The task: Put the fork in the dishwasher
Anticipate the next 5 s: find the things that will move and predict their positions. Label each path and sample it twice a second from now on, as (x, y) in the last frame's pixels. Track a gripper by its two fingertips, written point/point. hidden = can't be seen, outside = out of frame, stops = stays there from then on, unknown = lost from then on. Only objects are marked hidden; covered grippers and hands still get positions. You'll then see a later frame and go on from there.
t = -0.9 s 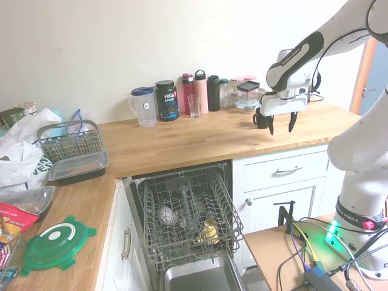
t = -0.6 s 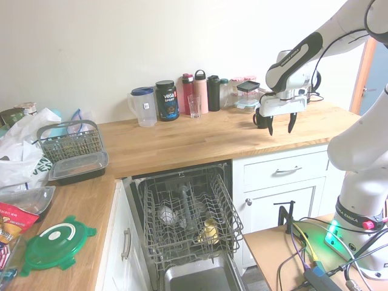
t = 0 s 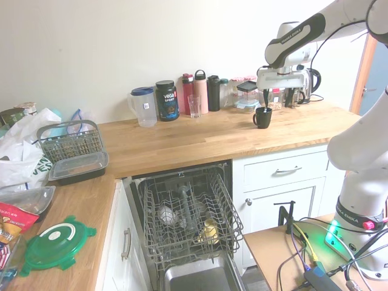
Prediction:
white-handled fork: (266, 109) (266, 109) (266, 109) (266, 109) (266, 108) (265, 104) (263, 102) (260, 104) (247, 111) (218, 146) (199, 180)
gripper: (251, 140)/(238, 146) (232, 134)/(217, 138) (224, 133)/(210, 137) (220, 136)/(209, 138) (216, 139)/(212, 140) (213, 139)/(213, 139) (219, 131)/(219, 131) (230, 126)/(230, 126) (237, 153)/(237, 153) (243, 226)/(243, 226) (238, 280)/(238, 280)

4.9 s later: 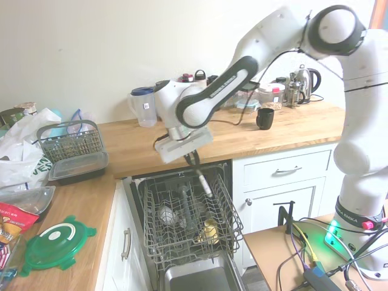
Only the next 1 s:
white-handled fork: (202, 180) (182, 182) (183, 216)
gripper: (241, 272)/(241, 272) (215, 290)/(215, 290) (215, 285)/(212, 290)

